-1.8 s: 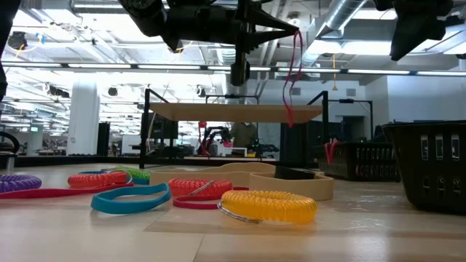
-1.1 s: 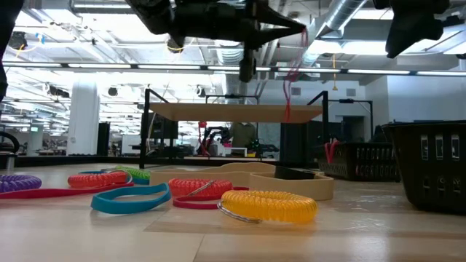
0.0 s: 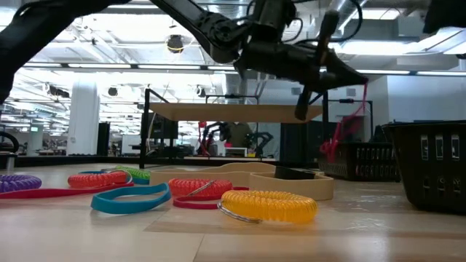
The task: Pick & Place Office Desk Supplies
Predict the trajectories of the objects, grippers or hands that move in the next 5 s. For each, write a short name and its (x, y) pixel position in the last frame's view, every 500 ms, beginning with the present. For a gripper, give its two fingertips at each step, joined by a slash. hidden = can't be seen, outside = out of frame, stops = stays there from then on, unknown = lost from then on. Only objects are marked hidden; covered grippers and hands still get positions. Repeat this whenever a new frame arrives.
thin red rubber band: (345, 122) (344, 121) (366, 97) (359, 98) (358, 107) (361, 113) (364, 118) (367, 122) (368, 130) (367, 138) hidden
robot's left gripper: (368, 78)/(368, 78) (364, 80)/(364, 80) (368, 63)/(368, 63) (371, 64)/(371, 64) (369, 72)/(369, 71) (369, 73)/(369, 73) (369, 73)/(370, 73) (367, 85)/(367, 85) (362, 94)/(372, 80) (363, 103)/(379, 79) (363, 81)/(376, 60)

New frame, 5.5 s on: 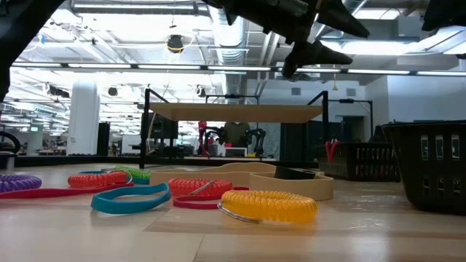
robot's left gripper: (354, 59)/(370, 33) (363, 51)/(379, 24) (239, 19)/outside (228, 74)/(235, 64) (240, 100)/(247, 93) (241, 98)/(249, 91) (233, 96)/(240, 88) (189, 91)/(192, 81) (252, 75)/(261, 63) (227, 126)/(240, 114) (205, 168)/(217, 160)
robot's right gripper: (429, 21)/(427, 30) (429, 21)/(427, 30) outside outside/(465, 80) (464, 85)/(458, 89) outside outside outside (458, 39)/(453, 46) (452, 30)/(449, 38) (451, 14)/(449, 24)

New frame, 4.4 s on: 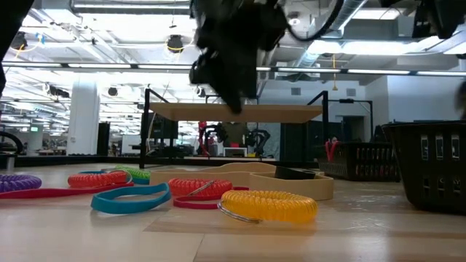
wide tan rubber band: (217, 175) (217, 175) (217, 175) (217, 175) (219, 174) (223, 174) (223, 176) (221, 177) (221, 177) (221, 177) (235, 164)
robot's left gripper: (239, 111)/(252, 98) (207, 164)/(220, 157) (211, 182)/(229, 176) (217, 181)/(239, 172) (243, 173)/(263, 163) (248, 170)/(268, 161) (234, 175)/(254, 168) (225, 177)/(244, 172) (222, 178)/(241, 173) (220, 179)/(237, 174) (217, 188)/(231, 186)
robot's right gripper: (450, 31)/(447, 39) (450, 15)/(449, 25) (445, 18)/(440, 28) (444, 10)/(435, 21) (423, 14)/(418, 24) (397, 29)/(393, 37) (366, 34)/(364, 41) (361, 38)/(359, 45) (366, 34)/(364, 41) (372, 30)/(369, 37) (372, 30)/(369, 37)

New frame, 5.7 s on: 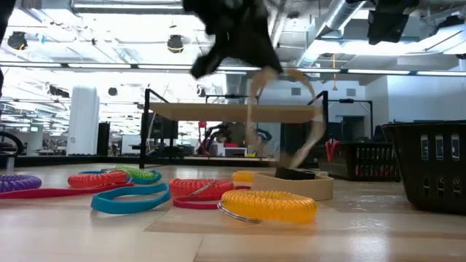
wide tan rubber band: (284, 118) (265, 72) (293, 69) (320, 67) (342, 84) (338, 105) (347, 109) (361, 114) (351, 119) (348, 122) (358, 115)
robot's left gripper: (282, 78)/(282, 78) (288, 28)/(288, 28) (302, 0)/outside (333, 27)/(333, 27) (356, 41)/(356, 41) (360, 71)/(360, 70) (358, 75)/(360, 72) (356, 81)/(364, 70) (357, 89)/(370, 70) (359, 91)/(380, 60) (367, 80)/(387, 40)
robot's right gripper: (372, 39)/(371, 45) (380, 7)/(380, 15) outside/(395, 3) outside outside outside outside outside outside outside outside/(403, 3)

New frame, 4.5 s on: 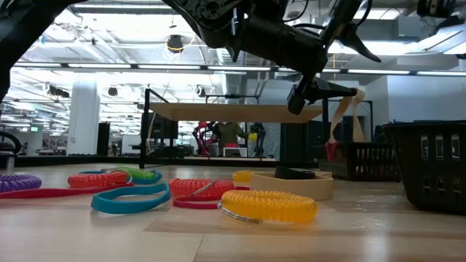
wide tan rubber band: (348, 122) (358, 115) (366, 111) (355, 119) (334, 130) hidden hidden hidden hidden hidden hidden
robot's left gripper: (359, 91)/(380, 60) (367, 80)/(387, 40) (376, 65)/(390, 19) (353, 98)/(374, 65) (349, 117)/(373, 88) (354, 125)/(379, 95) (352, 131)/(377, 101) (346, 133)/(375, 106) (334, 78)/(362, 50) (280, 147)/(312, 130) (275, 171)/(308, 157)
robot's right gripper: outside outside/(403, 3) outside (413, 1)/(412, 9) (415, 1)/(414, 9) outside outside outside outside outside outside/(397, 0)

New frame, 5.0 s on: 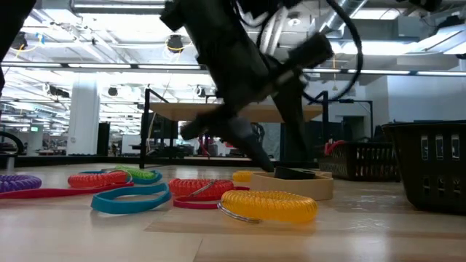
wide tan rubber band: (291, 186) (277, 173) (286, 129) (311, 63) (331, 10) hidden hidden hidden hidden hidden hidden
robot's left gripper: (275, 171)/(308, 157) (272, 209)/(297, 201) (294, 143)/(294, 143) (317, 32)/(317, 32) outside outside outside outside outside outside outside
robot's right gripper: outside/(397, 0) outside/(400, 1) outside/(400, 1) outside/(397, 1) outside outside outside outside outside outside outside

